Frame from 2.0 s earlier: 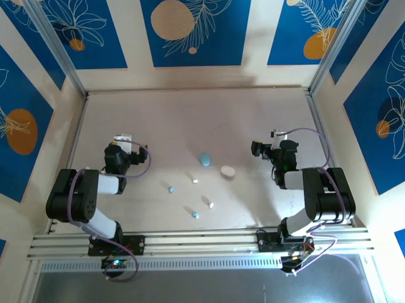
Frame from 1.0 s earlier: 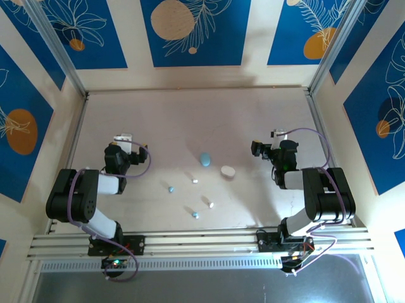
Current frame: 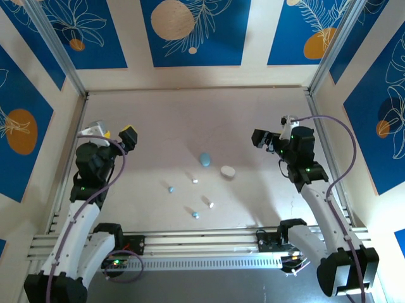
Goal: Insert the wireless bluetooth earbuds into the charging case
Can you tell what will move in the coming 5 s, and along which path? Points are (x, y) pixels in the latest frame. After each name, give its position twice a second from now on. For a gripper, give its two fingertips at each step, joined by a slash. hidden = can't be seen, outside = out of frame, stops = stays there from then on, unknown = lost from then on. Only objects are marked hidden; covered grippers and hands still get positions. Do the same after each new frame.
robot's left gripper: (110, 132)/(131, 126) (127, 150)/(143, 142) (146, 152)/(159, 142) (155, 151)/(168, 145) (156, 150)/(168, 145) (156, 150)/(168, 145) (156, 149)/(169, 145) (156, 149)/(169, 144) (157, 148)/(169, 144) (165, 152)/(178, 148) (182, 152)/(190, 149)
robot's right gripper: (257, 131)/(278, 134) (259, 144)/(274, 155) (225, 142)/(245, 147) (203, 154)/(217, 152) (198, 159)/(211, 155) (201, 161)/(211, 157) (202, 160)/(210, 158) (201, 161)/(210, 158) (201, 161)/(210, 158) (203, 159)/(211, 158) (204, 148)/(210, 151)

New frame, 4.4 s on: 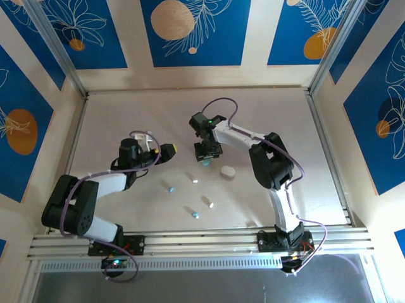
blue charging case: (206, 158) (203, 156) (201, 153) (198, 151) (198, 152) (200, 153) (196, 156) (193, 157) (190, 158) stops
robot's left gripper: (163, 151)/(176, 148) (181, 152)/(190, 149) (185, 155)/(193, 151) (186, 154)/(193, 150) (183, 158)/(191, 154) (181, 156)/(189, 153) (185, 150)/(186, 150) (188, 155)/(188, 155) (189, 156)/(189, 156) stops
robot's right gripper: (202, 159)/(210, 158) (204, 149)/(211, 150) (198, 147)/(204, 149) (196, 148)/(201, 151) (197, 148)/(202, 150) (200, 146)/(205, 149) (195, 150)/(199, 154) (192, 149)/(196, 153) (188, 151)/(193, 155) (187, 152)/(195, 160) (189, 152)/(200, 160)

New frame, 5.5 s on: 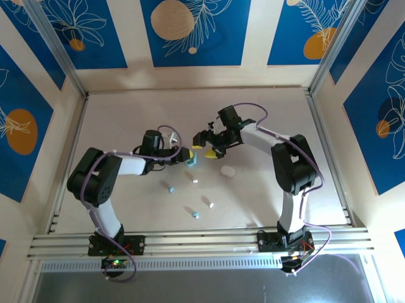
robot's left gripper: (189, 156)/(192, 155) (164, 151)/(176, 147) (156, 148)/(170, 144) (155, 148)/(170, 144) (155, 147)/(169, 144) (155, 147)/(169, 144) (155, 147)/(169, 144) (155, 147)/(169, 144) (162, 146)/(174, 144) (162, 159)/(173, 160) (152, 173)/(168, 169)
robot's right gripper: (192, 147)/(205, 155) (191, 163)/(210, 163) (188, 167)/(208, 160) (193, 167)/(213, 159) (200, 163)/(220, 157) (203, 159)/(223, 154) (203, 157)/(224, 152) (203, 155)/(224, 150) (205, 153)/(226, 151) (215, 171)/(234, 169) (221, 178)/(240, 177)

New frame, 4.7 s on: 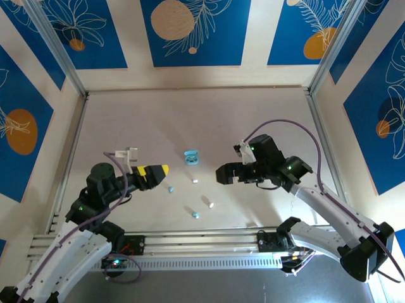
blue earbud: (196, 215) (196, 215) (196, 215) hidden hidden hidden (196, 215) hidden (196, 215) (201, 206) (214, 193)
robot's left gripper: (156, 167)/(168, 167) (154, 167)/(172, 164) (152, 160)/(170, 159) (146, 158)/(165, 156) (142, 157)/(161, 155) (137, 156)/(156, 153) (136, 156)/(155, 153) (135, 157)/(154, 153) (136, 157)/(154, 153) (138, 157)/(156, 154) (154, 159)/(172, 161)
robot's right gripper: (217, 176)/(235, 174) (217, 174)/(235, 171) (199, 186)/(209, 180) (194, 214)/(199, 204) (193, 214)/(197, 205) (194, 216)/(197, 209) (194, 216)/(196, 210) (194, 215)/(196, 210) (195, 213)/(196, 211) (196, 198)/(197, 196) (216, 184)/(218, 183)

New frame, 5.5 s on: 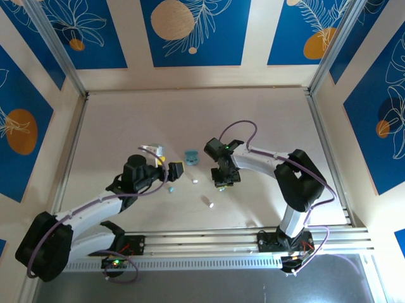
robot's left gripper: (165, 158)/(182, 163) (177, 162)/(193, 169) (180, 160)/(196, 167) (188, 175)/(205, 184) (188, 180)/(206, 188) stops
robot's right gripper: (221, 185)/(224, 185) (219, 187)/(227, 187) (219, 178)/(240, 182) (225, 174)/(238, 182) (227, 181)/(233, 185) (220, 181)/(226, 185) (217, 183)/(224, 186) (217, 185)/(225, 188) stops

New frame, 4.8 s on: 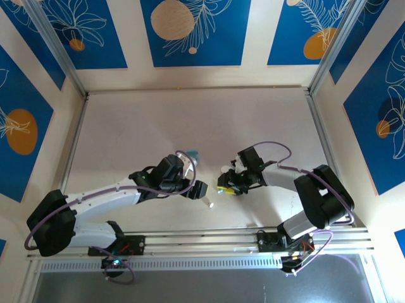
robot's left gripper: (188, 180)/(205, 188) (188, 180)/(205, 188) (188, 180)/(205, 188) (187, 180)/(205, 188) (187, 180)/(205, 188) (187, 180)/(204, 189) (186, 180)/(204, 189) (183, 177)/(200, 186) (175, 172)/(193, 181) (173, 172)/(192, 181) (164, 160)/(182, 165)
robot's right gripper: (218, 186)/(225, 189) (219, 187)/(223, 189) (218, 187)/(222, 189) (217, 187)/(220, 189) (216, 187)/(219, 189) (215, 187)/(218, 189) (215, 188)/(216, 189) (221, 178)/(224, 178) (237, 176)/(239, 176) (233, 174)/(235, 174) (222, 169)/(224, 169)

